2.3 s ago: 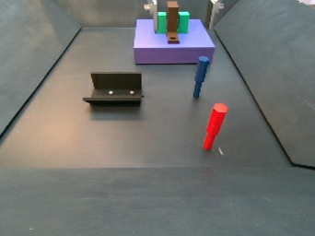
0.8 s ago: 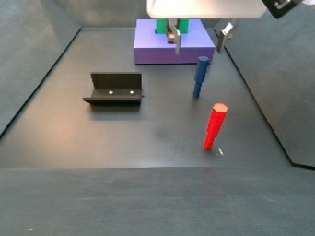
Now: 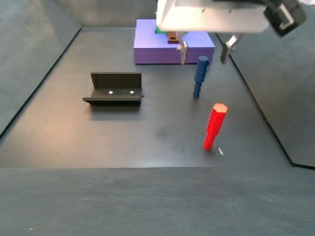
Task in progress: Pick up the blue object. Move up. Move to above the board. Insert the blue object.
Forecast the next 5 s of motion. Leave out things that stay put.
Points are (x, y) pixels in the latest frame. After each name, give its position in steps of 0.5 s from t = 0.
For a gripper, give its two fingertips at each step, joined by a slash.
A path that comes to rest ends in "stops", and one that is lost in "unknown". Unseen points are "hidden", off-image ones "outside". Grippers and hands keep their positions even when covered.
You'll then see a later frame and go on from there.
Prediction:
blue peg: (200, 77) (200, 77) (203, 77) (203, 76) (208, 57) (213, 37) (219, 17) hidden hidden hidden hidden
gripper: (183, 61)/(220, 61) (184, 74)/(219, 74) (194, 74)/(209, 74) (193, 73)/(209, 74) (195, 72)/(210, 73) (195, 62)/(212, 63) (208, 5)/(228, 6) outside outside outside outside

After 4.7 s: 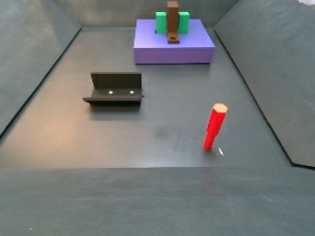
blue peg: hidden hidden hidden hidden hidden (171, 1) (171, 1) (171, 2) (171, 4) (171, 8) hidden
gripper: outside outside outside outside outside outside outside outside (165, 3)/(176, 3) (163, 8)/(173, 8) (164, 11)/(174, 11)

